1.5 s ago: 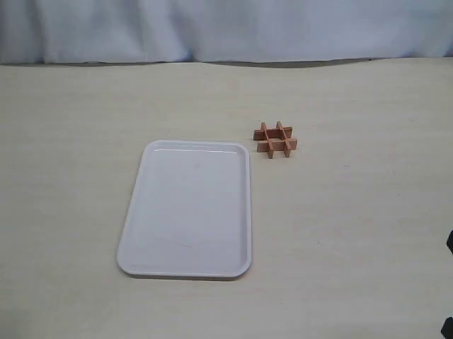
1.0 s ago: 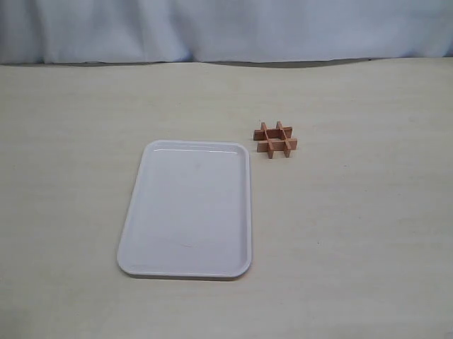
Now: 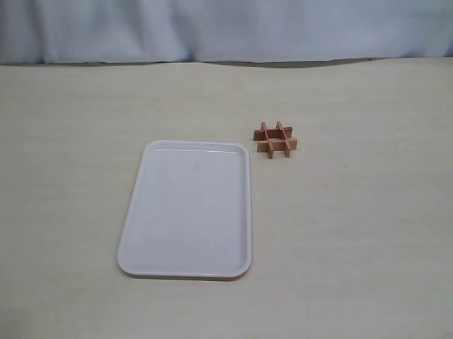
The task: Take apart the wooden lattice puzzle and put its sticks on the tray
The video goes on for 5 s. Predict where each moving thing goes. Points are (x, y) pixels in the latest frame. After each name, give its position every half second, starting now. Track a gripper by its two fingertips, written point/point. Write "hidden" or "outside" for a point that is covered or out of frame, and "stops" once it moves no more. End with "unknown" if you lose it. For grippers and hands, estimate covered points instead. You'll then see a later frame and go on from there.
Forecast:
notched wooden stick: (284, 139) (284, 139) (284, 139) (284, 139) (284, 139) (284, 139) (284, 139) (284, 139) (285, 139) (260, 127) (193, 153)
robot's right gripper: outside (383, 69)/(386, 68) (285, 153)/(287, 153) (270, 147)/(291, 141) (271, 147)/(292, 140) (278, 157)/(292, 153) (281, 150)/(295, 146) (286, 148)/(298, 145) (288, 155)/(295, 153) (295, 115)/(299, 114) (197, 178)/(201, 175)

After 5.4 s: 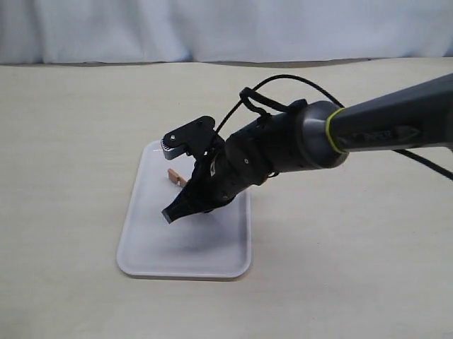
notched wooden stick: hidden (270, 141) (270, 141) (270, 141) (270, 141) (270, 141) (275, 145) (285, 125) (224, 126) (224, 146) (223, 166)
notched wooden stick: hidden (280, 145) (280, 145) (280, 145) hidden hidden hidden (294, 165) (298, 173) stops
notched wooden stick: hidden (273, 133) (273, 133) (273, 133) (273, 133) (273, 133) (276, 138) (285, 150) hidden hidden hidden
robot's right gripper: (194, 202)/(200, 198) (176, 167)/(204, 148) (260, 131)/(288, 118) (271, 163)/(297, 155) (260, 159)/(285, 151) (267, 156)/(281, 152) (277, 158)/(280, 157) (285, 136)/(289, 135) (230, 144)/(233, 142) (204, 176)/(227, 158) (277, 143)/(307, 131)

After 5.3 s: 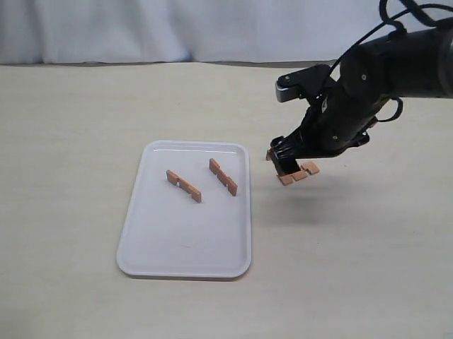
notched wooden stick: (298, 173) (298, 173) (298, 173) (298, 173) (298, 173) (300, 175) (245, 175) (200, 202) (177, 223) stops
robot's right gripper: (279, 170)/(329, 151) (268, 175)/(316, 155) (268, 183)/(315, 162) (272, 180)/(319, 161) (268, 183)/(314, 165) (275, 181)/(310, 167) (234, 167)/(270, 144) (154, 230)/(189, 196) (142, 197)/(184, 158) (231, 108)/(275, 82) (251, 151)/(297, 129)

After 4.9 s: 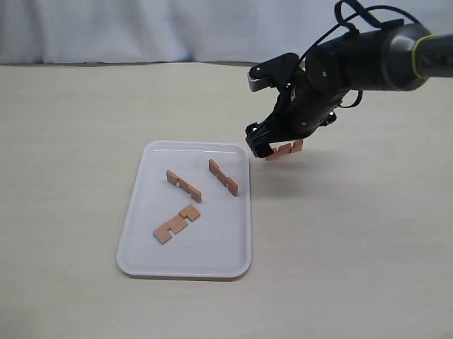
notched wooden stick: (285, 150) (285, 150) (285, 150) hidden hidden hidden (218, 227) stops
robot's right gripper: (255, 151)/(301, 128) (257, 148)/(305, 132) (256, 155)/(303, 139) (261, 156)/(296, 144) (243, 142)/(281, 121) (186, 225)/(222, 193) (174, 206)/(221, 169) (297, 183)/(300, 181) outside outside outside

